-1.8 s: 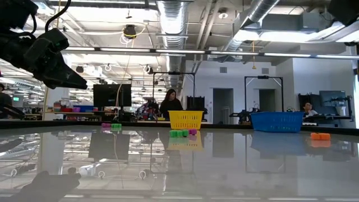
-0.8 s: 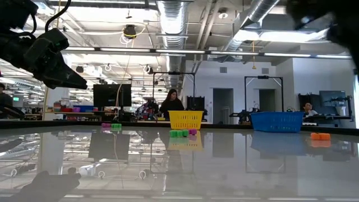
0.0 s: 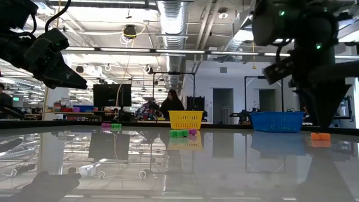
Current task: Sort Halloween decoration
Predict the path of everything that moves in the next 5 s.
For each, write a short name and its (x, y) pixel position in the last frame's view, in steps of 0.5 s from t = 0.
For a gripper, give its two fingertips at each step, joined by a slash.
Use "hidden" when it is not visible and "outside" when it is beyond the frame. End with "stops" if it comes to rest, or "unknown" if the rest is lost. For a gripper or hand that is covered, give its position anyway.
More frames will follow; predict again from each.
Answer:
orange toy fangs: (320, 136) (320, 136) (292, 132) (215, 131) (214, 131) (212, 131) (210, 131) stops
robot's right gripper: (326, 128)/(318, 125) (329, 147)/(319, 142) (297, 132)/(297, 132) (195, 89)/(195, 89) (201, 108)/(208, 109) (201, 128)/(213, 129) (202, 142)/(209, 142) (195, 107)/(195, 107) (196, 123)/(208, 122) (203, 142)/(219, 140) (212, 139)/(214, 139)

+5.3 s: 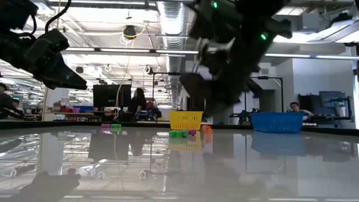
orange toy fangs: (206, 130) (205, 131) (205, 131) (205, 131) (205, 131) (188, 110) (180, 95) hidden hidden hidden hidden
robot's right gripper: (206, 118)/(207, 118) (189, 100)/(192, 101) (204, 117)/(201, 116) (206, 120)/(200, 117) (206, 141)/(199, 136) (198, 116)/(198, 116) (174, 88)/(174, 88) (181, 91)/(185, 90) (135, 82)/(142, 91) outside outside

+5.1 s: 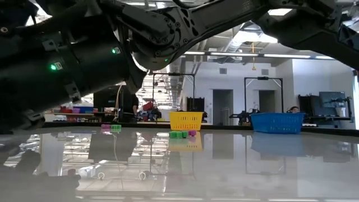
robot's right gripper: outside outside outside outside (149, 75)/(149, 76) (227, 64)/(227, 64) (267, 89)/(268, 89) (263, 96)/(271, 93) (159, 74)/(168, 80) (112, 98)/(123, 102) (112, 121)/(123, 124)

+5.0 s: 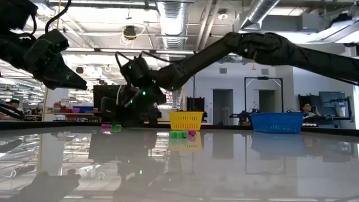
green toy fangs: (116, 126) (116, 126) (116, 126) (116, 126) (116, 126) (116, 126) (114, 125) (124, 121) (169, 95) (229, 86) (268, 97)
robot's left gripper: (86, 87)/(85, 84) (86, 87)/(85, 84) (87, 86)/(87, 81) (94, 66)/(98, 59) (110, 105)/(115, 104) (113, 120)/(118, 122) (114, 127)/(118, 128) (119, 126)/(119, 126) (166, 90)/(166, 90) (238, 80)/(239, 80) (267, 95)/(267, 95)
robot's right gripper: (112, 121)/(123, 124) (112, 124)/(120, 126) (109, 109)/(118, 111) (118, 93)/(126, 95) (185, 51)/(191, 51) (218, 58)/(223, 57) (227, 61)/(233, 62) (225, 59)/(230, 61) (255, 66)/(260, 67) (264, 57)/(271, 58) (265, 47)/(272, 49)

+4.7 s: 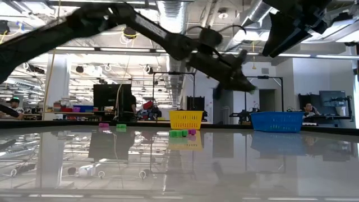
green toy fangs: (252, 91) (268, 97) hidden hidden hidden hidden hidden hidden hidden hidden hidden
robot's left gripper: (253, 89)/(253, 88) (263, 100)/(265, 98) (259, 96)/(263, 89) (172, 68)/(175, 66) (130, 25)/(132, 21) (109, 43)/(106, 36) (94, 23)/(88, 14) (92, 28)/(88, 21) (89, 38)/(86, 30) stops
robot's right gripper: (264, 54)/(271, 55) (269, 44)/(275, 46) (267, 44)/(274, 47) (262, 42)/(269, 46) (212, 63)/(218, 69) (199, 68)/(208, 74) (176, 66)/(184, 74) (164, 113)/(169, 116) (176, 122)/(177, 121) (176, 121)/(179, 119) (182, 137)/(186, 135)

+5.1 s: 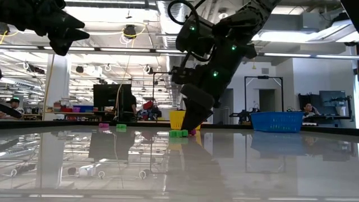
purple toy fangs: (192, 132) (194, 132) (195, 132) (196, 132) (197, 132) (197, 131) (197, 132) (197, 132) (197, 133) (197, 133) (211, 129)
robot's left gripper: (89, 36)/(86, 28) (89, 36)/(85, 28) (88, 39)/(85, 31) (89, 38)/(85, 30) (89, 39)/(85, 31) (89, 39)/(85, 31) (88, 40)/(85, 32) (89, 41)/(86, 33) (90, 43)/(88, 36) stops
robot's right gripper: (182, 140)/(186, 137) (186, 120)/(187, 120) (237, 71)/(237, 72) (195, 117)/(207, 119) (186, 137)/(204, 139) (196, 132)/(198, 132) (231, 65)/(232, 66) (208, 106)/(210, 107) (194, 120)/(193, 119) (194, 129)/(190, 128) (201, 139)/(199, 138)

